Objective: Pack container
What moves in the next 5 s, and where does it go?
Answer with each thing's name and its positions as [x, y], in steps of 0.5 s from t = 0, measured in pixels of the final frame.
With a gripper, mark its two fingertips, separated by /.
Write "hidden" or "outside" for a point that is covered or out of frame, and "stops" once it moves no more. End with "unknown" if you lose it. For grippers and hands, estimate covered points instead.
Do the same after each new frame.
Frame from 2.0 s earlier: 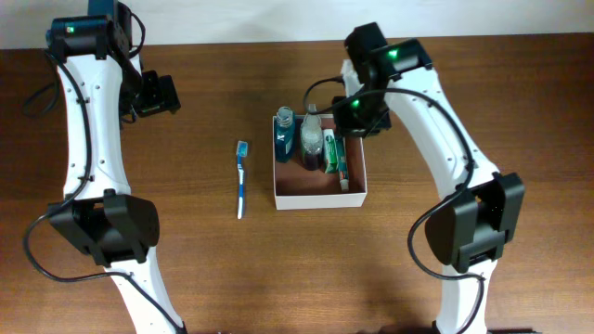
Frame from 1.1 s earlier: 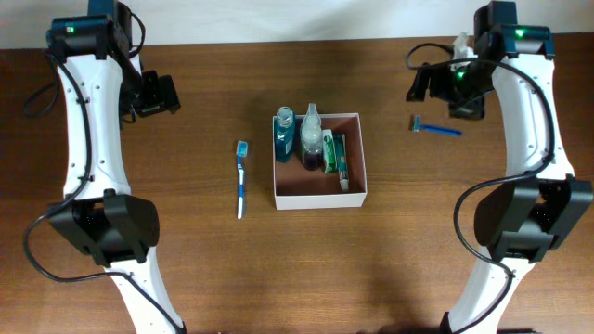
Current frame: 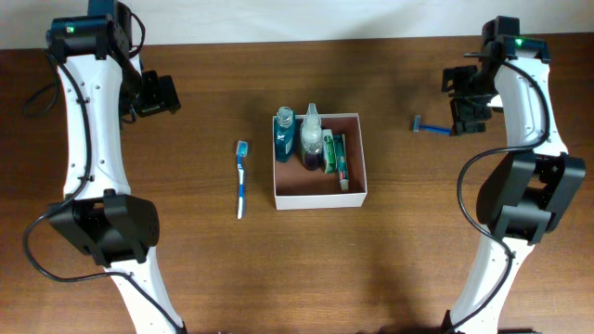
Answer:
blue disposable razor: [435, 127] [435, 127] [435, 127] [435, 127] [435, 127] [435, 127] [434, 129] [435, 135] [438, 122] [440, 103] [424, 98]
robot's right gripper: [444, 92]/[451, 131] [442, 102]/[449, 139] [442, 109]/[449, 144] [443, 110]/[451, 146] [442, 115]/[450, 149] [441, 122]/[448, 149] [443, 130]/[446, 142] [444, 134]/[445, 138] [442, 127]/[442, 128] [444, 101]/[445, 101] [427, 85]/[427, 85]

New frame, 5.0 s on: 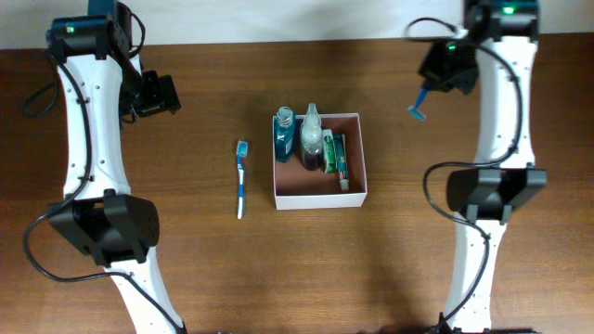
blue disposable razor: [422, 98] [362, 111] [346, 122] [386, 125] [396, 121] [396, 121] [396, 121] [396, 121] [396, 121] [397, 122] [403, 112]
robot's right gripper: [422, 85]/[423, 85] [355, 97]/[357, 97] [348, 115]/[350, 115] [351, 114]/[358, 114] [395, 82]/[437, 93] [374, 64]/[396, 101] [386, 88]/[392, 125] [392, 103]/[398, 138] [393, 113]/[396, 133] [394, 124]/[394, 124] [402, 110]/[402, 110]

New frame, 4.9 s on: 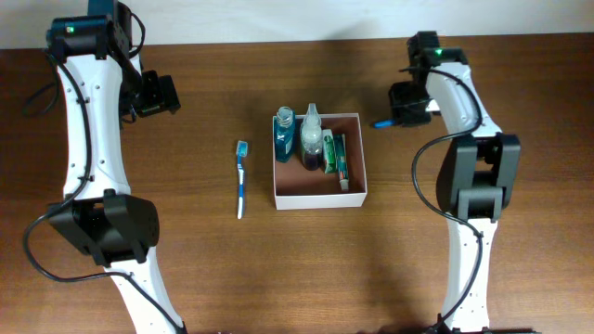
blue disposable razor: [398, 121] [415, 89] [352, 92] [354, 135] [358, 149] [345, 152] stops
robot's right gripper: [396, 121]/[396, 121] [412, 87]/[412, 87] [350, 87]/[350, 87] [351, 132]/[351, 132] [356, 149]/[356, 149] [343, 148]/[347, 148] [337, 149]/[367, 147] [360, 115]/[408, 117] [457, 122]/[506, 141] [505, 144]/[551, 173] [509, 144]/[554, 174]

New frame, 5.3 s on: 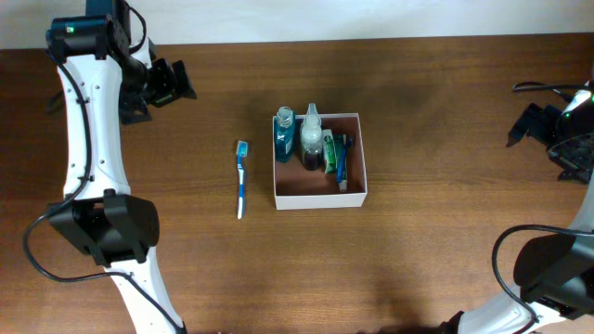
blue and white toothbrush: [241, 179] [241, 179] [241, 179] [241, 179] [241, 179] [241, 179] [241, 179] [241, 179] [240, 179] [232, 180] [208, 151]
robot's left gripper: [156, 117]/[197, 96] [162, 131]/[205, 113] [188, 128]/[233, 120] [201, 157]/[244, 151] [210, 180]/[251, 176] [224, 184]/[264, 181] [224, 189]/[263, 187] [218, 192]/[257, 188] [232, 191]/[243, 190] [237, 191]/[238, 190] [209, 158]/[210, 157]

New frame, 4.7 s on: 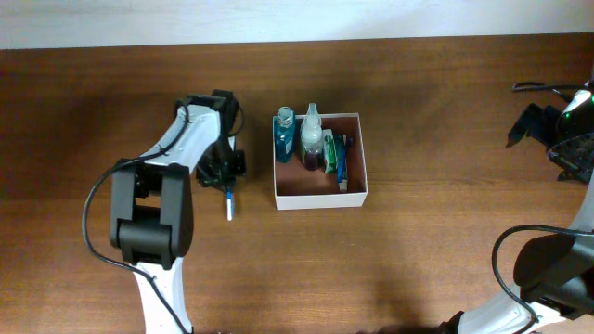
blue and white toothbrush: [228, 181] [202, 132] [240, 110] [305, 124] [346, 141] [341, 151] [332, 152] [328, 156] [327, 158] [321, 165] [319, 167]
robot's left gripper: [229, 192]/[229, 192] [201, 138]/[202, 137] [254, 106]/[255, 106] [343, 127]/[345, 128] [346, 140]/[348, 141] [338, 157]/[339, 158] [327, 155]/[329, 156] [326, 159]/[327, 160] [324, 162]/[325, 164] [320, 159]/[324, 163] [314, 158]/[325, 167]

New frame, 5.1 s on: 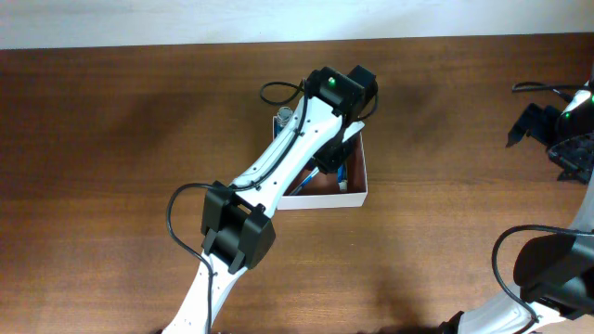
robot's left gripper: [311, 161]/[323, 171] [324, 125]/[343, 140] [292, 88]/[344, 124] [238, 121]/[298, 149] [164, 197]/[233, 208] [159, 203]/[228, 213] [168, 201]/[232, 205] [167, 218]/[221, 223] [161, 223]/[216, 238] [163, 207]/[217, 222] [179, 206]/[228, 223]

